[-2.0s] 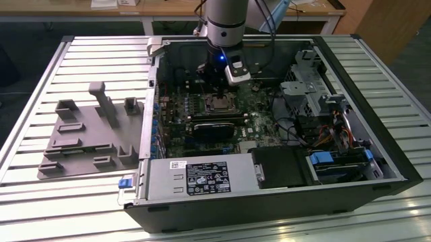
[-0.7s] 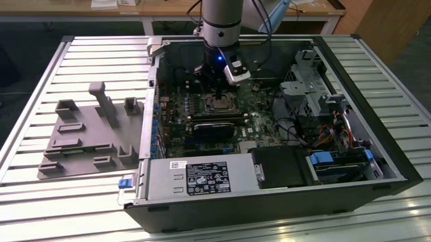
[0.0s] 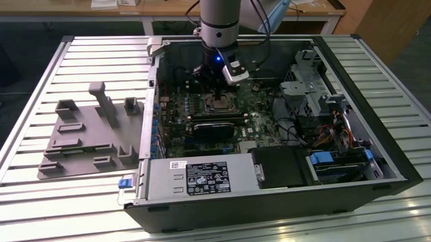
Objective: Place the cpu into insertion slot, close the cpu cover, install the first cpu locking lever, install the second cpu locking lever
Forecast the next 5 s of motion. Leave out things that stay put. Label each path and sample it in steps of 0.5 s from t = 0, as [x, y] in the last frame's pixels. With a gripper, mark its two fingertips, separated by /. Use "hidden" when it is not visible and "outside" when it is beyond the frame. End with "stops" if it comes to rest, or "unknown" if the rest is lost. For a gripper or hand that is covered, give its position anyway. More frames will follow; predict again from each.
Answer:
gripper: [218, 101]/[218, 101] [216, 102]/[216, 102] [213, 103]/[213, 103] [211, 103]/[211, 103] [210, 104]/[210, 104] [209, 105]/[209, 105] [208, 106]/[208, 106] [209, 106]/[208, 106] [209, 105]/[208, 105] stops

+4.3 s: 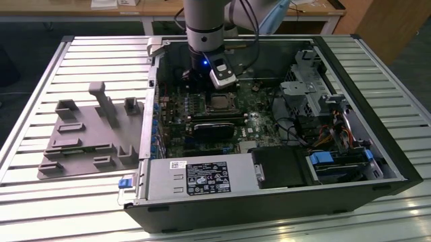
gripper: [209, 103]/[209, 103] [209, 102]/[209, 102] [209, 102]/[209, 102] [213, 102]/[213, 102] [218, 101]/[218, 101] [221, 101]/[221, 101] [221, 100]/[221, 100] [221, 97]/[221, 97] stops

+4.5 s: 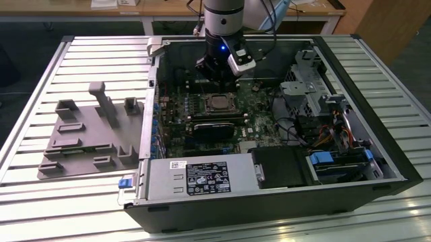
gripper: [222, 94]/[222, 94] [222, 94]/[222, 94] [222, 94]/[221, 94] [219, 94]/[219, 94] [215, 94]/[215, 94] [211, 95]/[210, 95] [206, 95]/[206, 95] [201, 95]/[201, 95] [198, 95]/[198, 95] [197, 93]/[197, 93] [196, 91]/[196, 91]

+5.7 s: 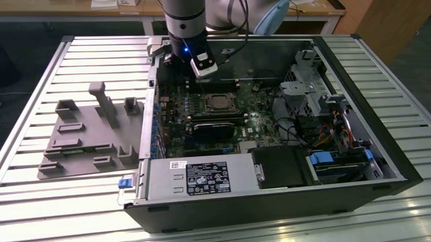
thin metal cpu locking lever: [201, 85] [201, 85] [201, 85] [201, 85] [205, 85] [210, 85] [214, 86] [216, 89] stops
gripper: [194, 88]/[194, 88] [194, 86]/[194, 86] [194, 86]/[194, 86] [196, 86]/[196, 86] [199, 86]/[199, 86] [203, 86]/[203, 86] [207, 86]/[207, 86] [209, 86]/[209, 86] [209, 86]/[209, 86] [211, 87]/[211, 87] [214, 87]/[214, 87]

